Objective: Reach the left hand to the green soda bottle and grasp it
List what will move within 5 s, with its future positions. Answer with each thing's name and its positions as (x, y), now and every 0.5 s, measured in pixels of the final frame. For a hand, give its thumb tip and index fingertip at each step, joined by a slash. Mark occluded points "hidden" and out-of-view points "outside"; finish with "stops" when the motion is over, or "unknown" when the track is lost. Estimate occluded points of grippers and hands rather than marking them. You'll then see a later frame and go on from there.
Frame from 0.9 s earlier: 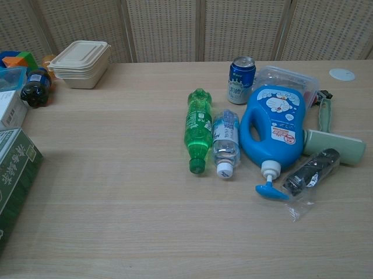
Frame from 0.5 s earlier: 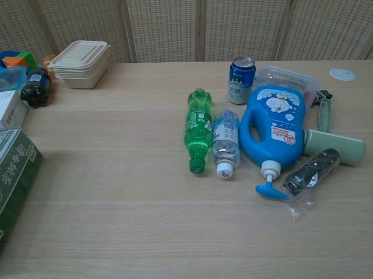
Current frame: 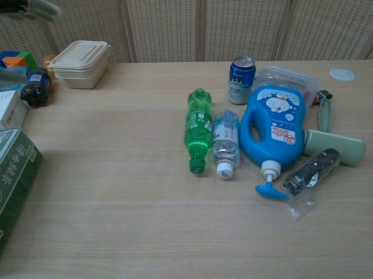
green soda bottle: (199, 128) (199, 128) (199, 128) (199, 128) (196, 132) (187, 136) (185, 139) (194, 141) (198, 132) (195, 71) (191, 16)
clear water bottle: (226, 141) (226, 141) (226, 141) (226, 141) (229, 142) (230, 142) (230, 142) (230, 142) (233, 138) (230, 136) (226, 137)
blue detergent pump bottle: (273, 133) (273, 133) (273, 133) (273, 133) (276, 133) (276, 133) (276, 133) (276, 133) (280, 132) (283, 131) (283, 131)
pale green lint roller: (332, 138) (332, 138) (332, 138) (332, 138) (335, 139) (335, 139) (335, 139) (335, 139) (340, 139) (344, 139) (344, 139)
five-fingered robot hand: (26, 80)/(61, 12) (114, 105)/(154, 56) (156, 121)/(196, 83) (181, 130)/(218, 95) (184, 135)/(219, 103) (167, 140)/(205, 110) (159, 141)/(200, 115) (168, 140)/(201, 119) (178, 135)/(199, 115) (177, 84)/(195, 59) (173, 35)/(189, 7)

